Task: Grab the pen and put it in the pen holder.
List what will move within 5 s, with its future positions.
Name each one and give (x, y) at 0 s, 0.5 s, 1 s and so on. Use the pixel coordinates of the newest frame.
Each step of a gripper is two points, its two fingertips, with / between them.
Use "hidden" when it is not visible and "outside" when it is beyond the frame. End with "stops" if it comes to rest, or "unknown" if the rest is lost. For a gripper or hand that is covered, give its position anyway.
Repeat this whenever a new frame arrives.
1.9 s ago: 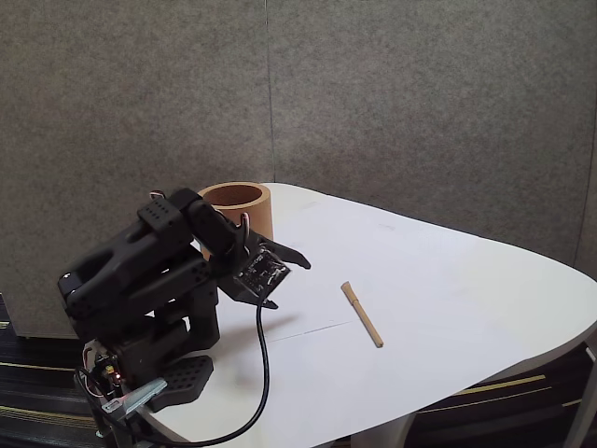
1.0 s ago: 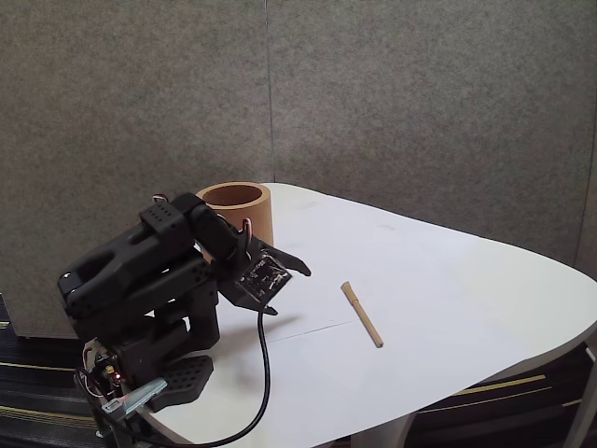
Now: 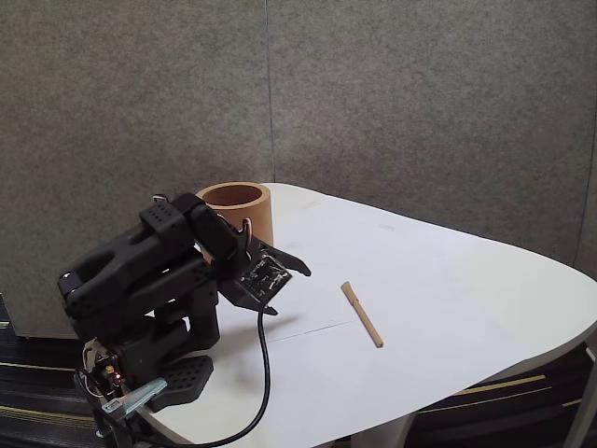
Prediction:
gripper: (259, 329)/(288, 338) (259, 329)/(288, 338) (259, 329)/(288, 338) (259, 329)/(288, 338) (259, 329)/(288, 338) (259, 329)/(288, 338) (274, 292)/(303, 298) (290, 254)/(319, 259) (323, 294)/(351, 308) (337, 307)/(363, 323) (334, 318)/(360, 335)

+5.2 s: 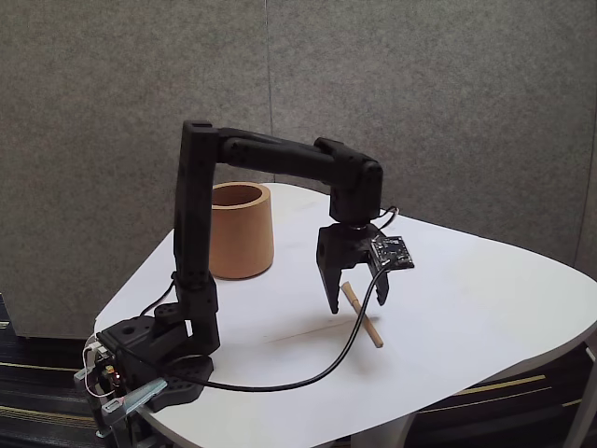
tan pen: (362, 315) (362, 315) (362, 315) (362, 315) (362, 315) (362, 315) (362, 315) (362, 315) (362, 315) (342, 317) (323, 284)
gripper: (336, 317)/(362, 334) (336, 317)/(362, 334) (347, 296)/(374, 309) (332, 325)/(359, 339) (339, 326)/(365, 340) (341, 330)/(368, 345) (332, 334)/(358, 351) (318, 340)/(343, 359) (318, 337)/(343, 355) (320, 335)/(320, 335) (319, 333)/(319, 333)

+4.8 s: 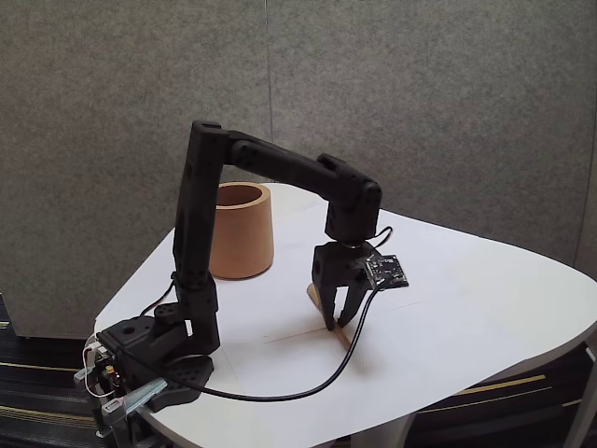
tan pen: (329, 318) (312, 234) (295, 149) (250, 122) (253, 115) (245, 133) (244, 157) (242, 182) (242, 194) (242, 205) (243, 217)
gripper: (320, 335)/(320, 335) (361, 289)/(361, 289) (324, 155)/(325, 155) (265, 128)/(265, 128) (263, 112)/(263, 111) (253, 125)/(253, 125) (228, 146)/(228, 146) (248, 174)/(248, 174) (250, 177)/(250, 161) (250, 143)/(250, 119) (299, 104)/(309, 83)

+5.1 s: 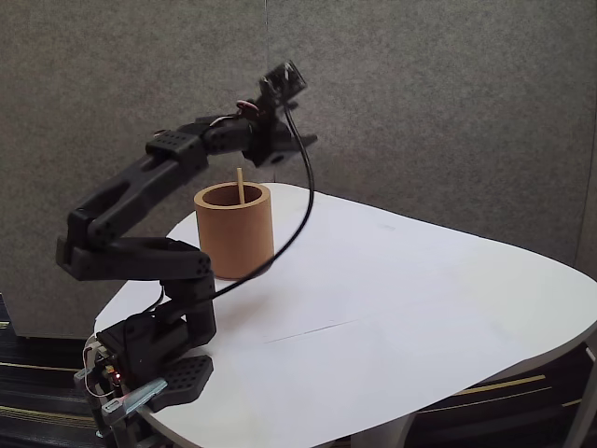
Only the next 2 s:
gripper: (313, 140)/(329, 121) (274, 270)/(298, 268) (256, 323)/(280, 326) (255, 323)/(279, 326) unknown

